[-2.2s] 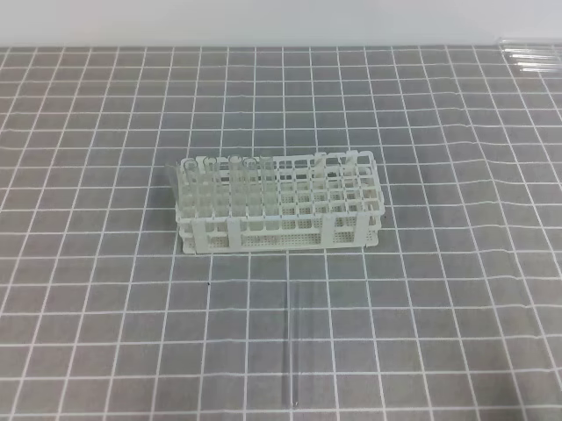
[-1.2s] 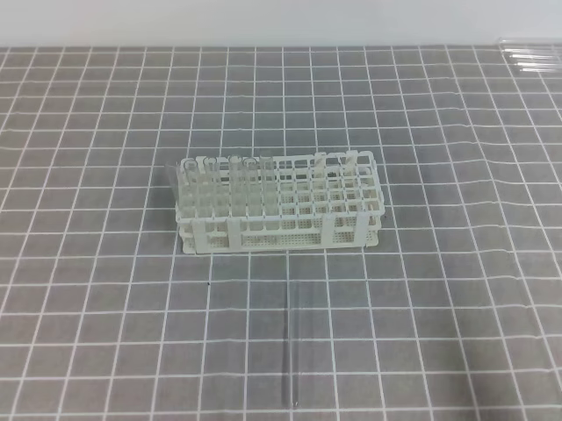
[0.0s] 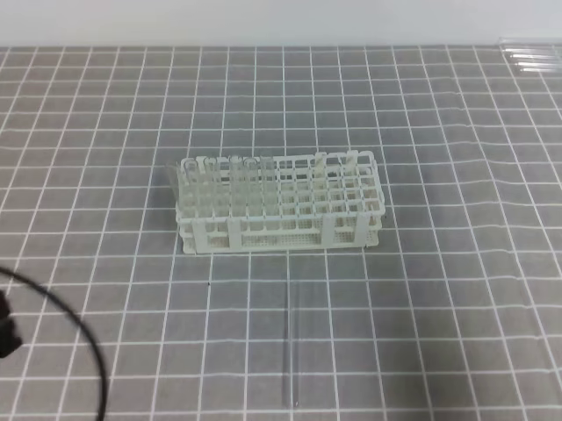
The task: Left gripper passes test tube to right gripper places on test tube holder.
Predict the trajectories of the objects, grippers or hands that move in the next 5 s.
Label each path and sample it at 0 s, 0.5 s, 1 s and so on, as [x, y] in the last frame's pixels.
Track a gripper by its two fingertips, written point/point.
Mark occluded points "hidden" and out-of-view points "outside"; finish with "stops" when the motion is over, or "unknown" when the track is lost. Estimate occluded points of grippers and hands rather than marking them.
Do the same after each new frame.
clear glass test tube: [294, 344] [294, 344] [294, 344] [294, 344] [294, 344] [294, 344] [294, 343] [292, 340] [289, 337] [298, 299] [292, 248]
left gripper: [5, 303]/[19, 342] [152, 307]/[155, 332] [242, 316]/[249, 337] [294, 329]/[314, 353] [272, 326]/[313, 353] [255, 323]/[311, 353] [263, 344]/[317, 375] [274, 365]/[323, 396] [269, 365]/[313, 396] [271, 329]/[301, 356] [261, 283]/[276, 301]

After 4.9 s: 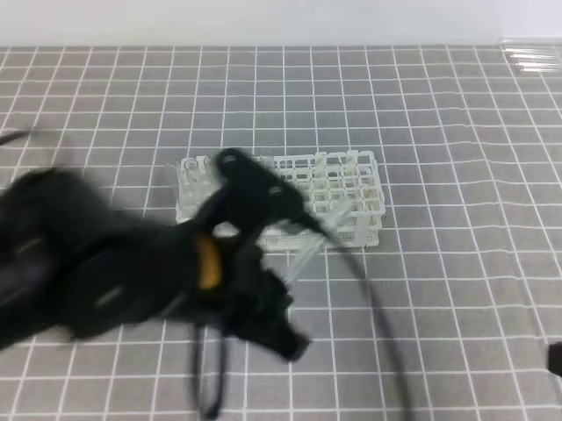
clear glass test tube: [312, 249] [214, 245] [214, 217] [216, 206] [221, 213] [225, 223] [226, 233] [227, 244] [235, 246] [238, 246] [261, 240]
left gripper: [277, 281]/[291, 301] [197, 292]/[216, 301] [204, 261]/[224, 271] [208, 249]/[229, 259] [214, 253]/[233, 264] [218, 261]/[237, 273] [221, 270]/[239, 283] [224, 279]/[241, 293] [226, 282]/[243, 295] [227, 282]/[243, 296] [219, 300]/[233, 318]
right gripper: [550, 365]/[551, 347] [450, 306]/[451, 289] [341, 248]/[347, 233] [320, 219]/[330, 203] [315, 208]/[332, 187] [272, 199]/[301, 172] [227, 200]/[270, 167] [183, 201]/[240, 162] [186, 199]/[225, 172] [188, 198]/[211, 181] [211, 193]/[231, 178]

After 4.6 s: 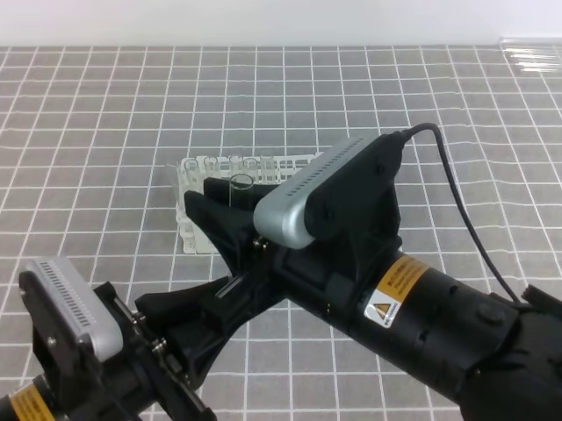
clear glass test tube: [238, 246] [267, 238] [284, 241] [283, 253] [286, 249] [293, 239] [300, 229] [332, 165] [285, 165] [292, 163] [295, 170]
left gripper: [227, 282]/[243, 296] [217, 305]/[231, 324] [170, 337]/[183, 359] [103, 369]/[117, 390] [91, 375]/[106, 393] [89, 374]/[104, 392] [87, 373]/[101, 390] [87, 373]/[101, 390] [81, 371]/[95, 388] stops
right gripper: [188, 197]/[208, 183] [216, 191]/[236, 176] [234, 197]/[253, 181] [234, 211]/[252, 196] [238, 208]/[256, 192] [247, 198]/[265, 183] [256, 189]/[274, 174] [293, 107]/[313, 96] [255, 105]/[271, 96] [266, 104]/[282, 96] [272, 112]/[288, 104]

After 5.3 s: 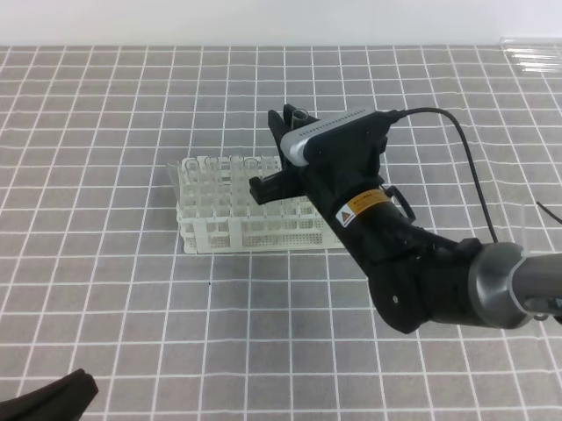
clear glass test tube: [295, 172] [294, 178] [293, 185] [291, 192] stops
left gripper: [81, 371]/[95, 388] [81, 371]/[95, 388] [81, 371]/[95, 388] [81, 371]/[95, 388] [80, 371]/[95, 388] [80, 371]/[94, 388] [79, 371]/[94, 388] [76, 370]/[90, 387] [73, 370]/[88, 387] [68, 369]/[82, 386] [69, 373]/[82, 389]
right gripper: [271, 114]/[287, 107] [270, 124]/[286, 117] [296, 102]/[314, 94] [322, 81]/[342, 71] [337, 68]/[358, 58] outside outside outside outside outside outside

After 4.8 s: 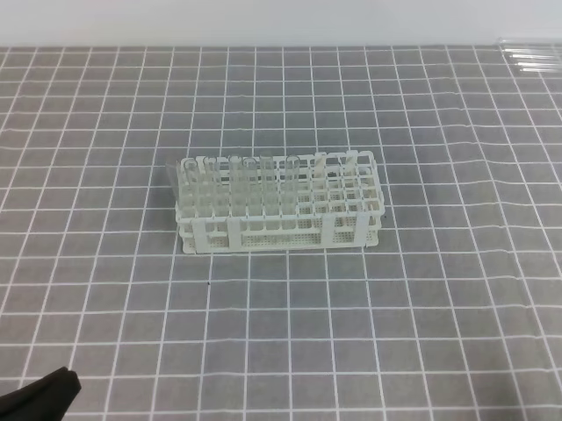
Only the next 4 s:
left gripper: [65, 369]/[79, 386] [74, 378]/[87, 395] [83, 386]/[96, 403] [86, 373]/[97, 389] outside outside outside outside outside

